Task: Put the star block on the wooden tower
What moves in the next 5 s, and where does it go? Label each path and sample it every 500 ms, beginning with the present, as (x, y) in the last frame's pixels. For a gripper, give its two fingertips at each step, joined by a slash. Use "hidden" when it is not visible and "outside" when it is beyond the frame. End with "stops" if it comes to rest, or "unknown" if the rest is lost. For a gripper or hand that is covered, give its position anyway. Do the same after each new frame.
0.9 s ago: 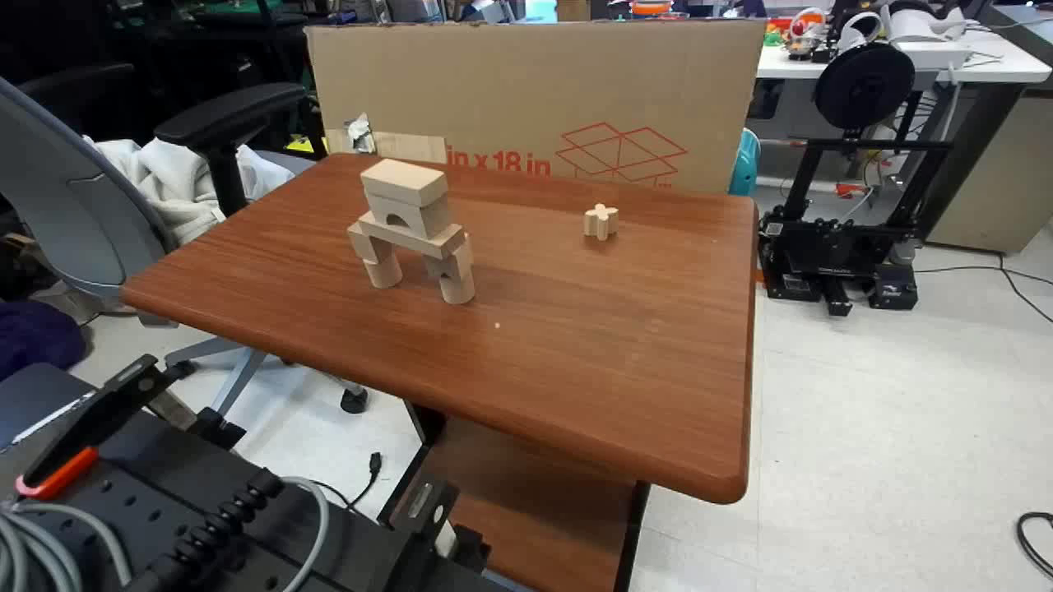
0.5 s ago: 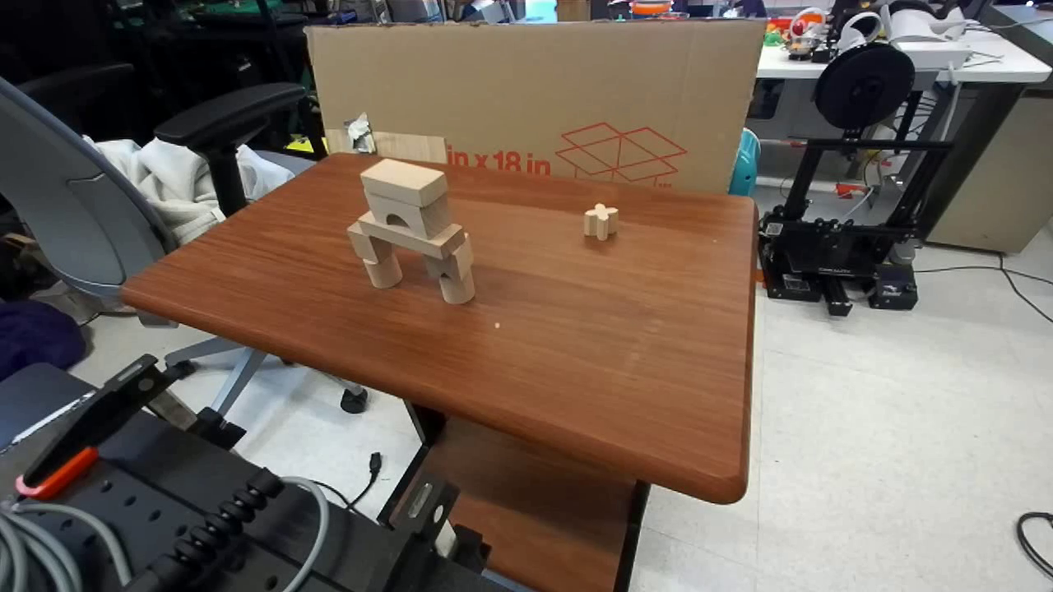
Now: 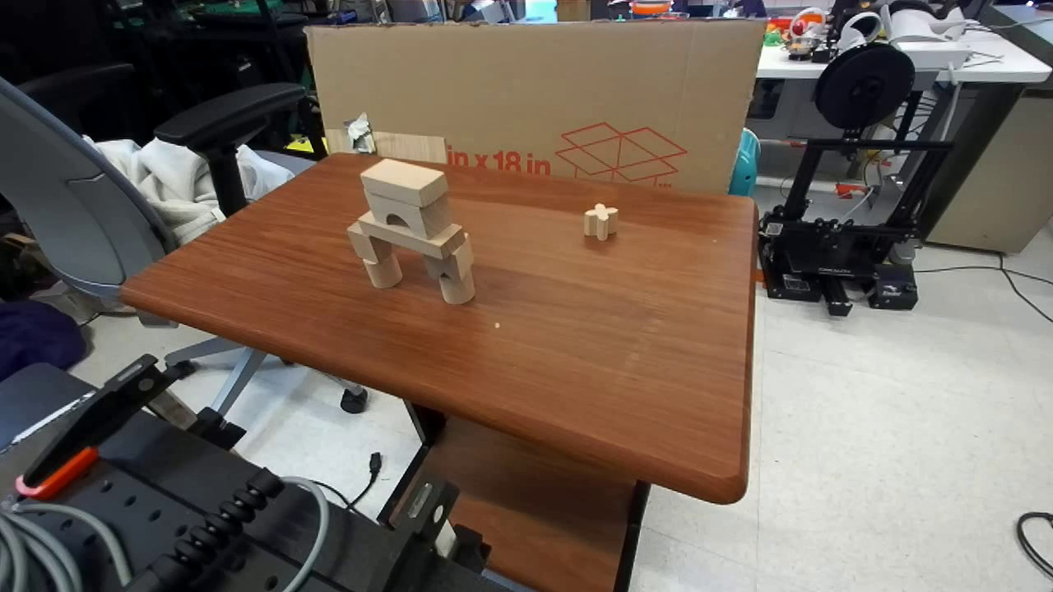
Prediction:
wooden star block: (601, 222) (601, 222) (601, 222) (601, 222) (601, 222) (601, 222) (601, 222) (596, 212) (580, 108) (470, 20) (394, 88)
gripper: outside outside outside (634, 44)/(513, 42) (653, 163)/(560, 150) (654, 209)/(576, 194) (630, 223)/(573, 212) (612, 220)/(589, 215) (611, 113)/(588, 105) (494, 34)/(471, 25) (423, 107)/(405, 97)

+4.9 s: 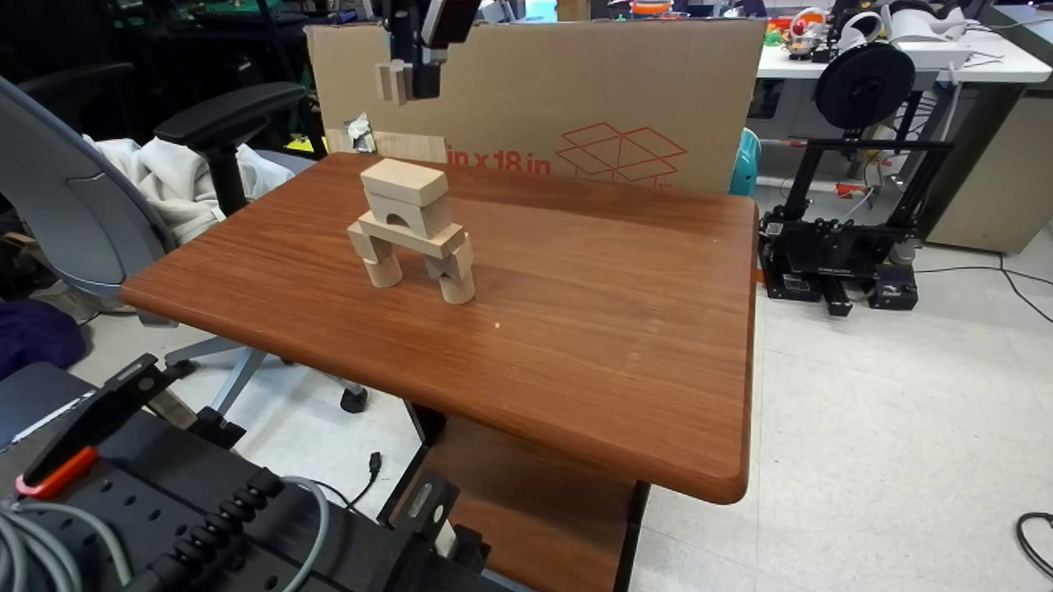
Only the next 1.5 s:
wooden star block: (395, 82) (390, 122) (391, 138) (392, 152)
gripper: (427, 98)/(409, 88) (425, 139)/(408, 131) (421, 146)/(403, 139) (428, 165)/(411, 157)

